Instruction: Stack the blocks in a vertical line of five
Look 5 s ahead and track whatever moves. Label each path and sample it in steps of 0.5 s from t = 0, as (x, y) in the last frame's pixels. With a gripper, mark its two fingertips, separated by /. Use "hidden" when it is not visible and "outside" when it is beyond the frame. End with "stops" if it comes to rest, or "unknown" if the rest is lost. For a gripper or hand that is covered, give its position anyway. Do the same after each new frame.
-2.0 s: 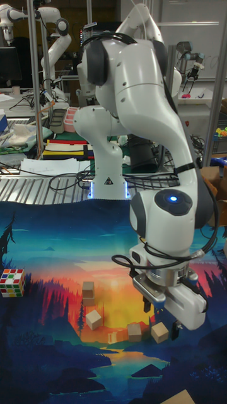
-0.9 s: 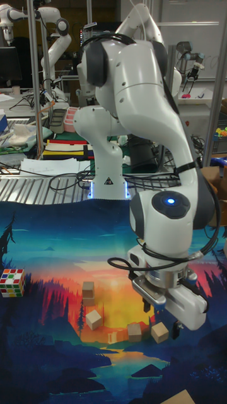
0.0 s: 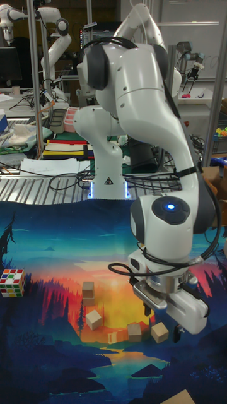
light wooden block: (160, 332) (160, 332) (159, 332) (159, 332) (158, 332) (157, 328) (156, 324) (152, 317) (139, 310) (123, 304) (115, 305)
robot gripper: (148, 315)/(176, 342) (148, 316)/(176, 343) (151, 320)/(172, 340) (154, 323)/(169, 338) (155, 324)/(166, 335) (154, 320)/(165, 331) (152, 316)/(164, 326) (147, 310)/(161, 319) (133, 304)/(147, 310) (117, 299)/(131, 303) (109, 300)/(123, 303)

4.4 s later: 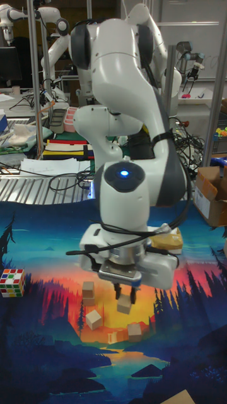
light wooden block: (124, 304) (117, 305) (109, 305) (102, 304) (101, 298) (100, 294) (92, 287) (83, 280) (85, 280) (87, 280) (89, 280)
robot gripper: (118, 299)/(133, 303) (110, 300)/(125, 303) (102, 300)/(117, 303) (96, 300)/(110, 302) (94, 294)/(109, 297) (94, 290)/(109, 293) (85, 283)/(99, 285) (76, 277)/(90, 278) (78, 277)/(92, 278) (81, 277)/(94, 278) (83, 277)/(96, 278)

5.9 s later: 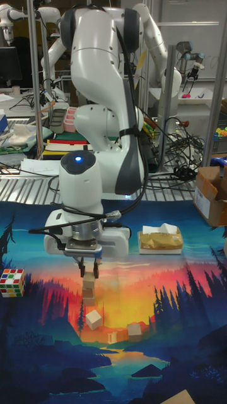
robot gripper: (83, 277)/(96, 278) (82, 278)/(95, 279) (81, 279)/(95, 280) (79, 279)/(96, 280) (77, 278)/(98, 281) (75, 277)/(100, 281) (72, 277)/(103, 281) (73, 276)/(107, 282) (78, 276)/(113, 284) (85, 283)/(120, 293) (92, 290)/(127, 302)

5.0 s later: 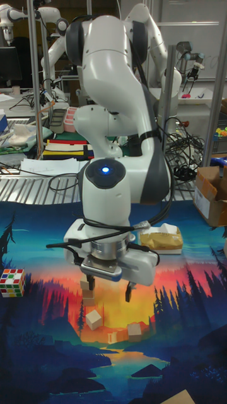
robot gripper: (92, 290)/(127, 302) (92, 290)/(128, 301) (93, 290)/(129, 299) (96, 292)/(130, 301) (102, 297)/(131, 305) (107, 302)/(133, 309) (113, 308)/(134, 313) (119, 313)/(136, 316) (125, 318)/(137, 320) (131, 323)/(138, 324) (136, 327)/(139, 328)

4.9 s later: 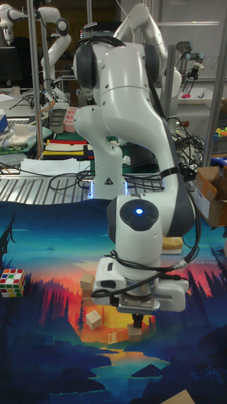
robot gripper: (136, 327)/(139, 328) (133, 329)/(136, 329) (128, 329)/(137, 330) (121, 329)/(143, 330) (116, 328)/(148, 331) (113, 328)/(152, 331) (116, 329)/(151, 332) (119, 330)/(150, 332) (122, 331)/(149, 332) (125, 331)/(148, 333) (128, 332)/(148, 333)

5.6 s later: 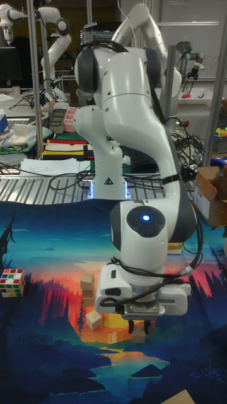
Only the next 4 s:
grey-brown wooden block: (139, 334) (132, 320) (126, 307) (120, 297) (115, 293) (110, 289) (108, 287) stops
robot gripper: (131, 333)/(146, 334) (125, 319)/(140, 320) (118, 305)/(134, 306) (112, 295)/(128, 297) (107, 291)/(123, 293) (103, 287)/(119, 288) (101, 285)/(117, 287) stops

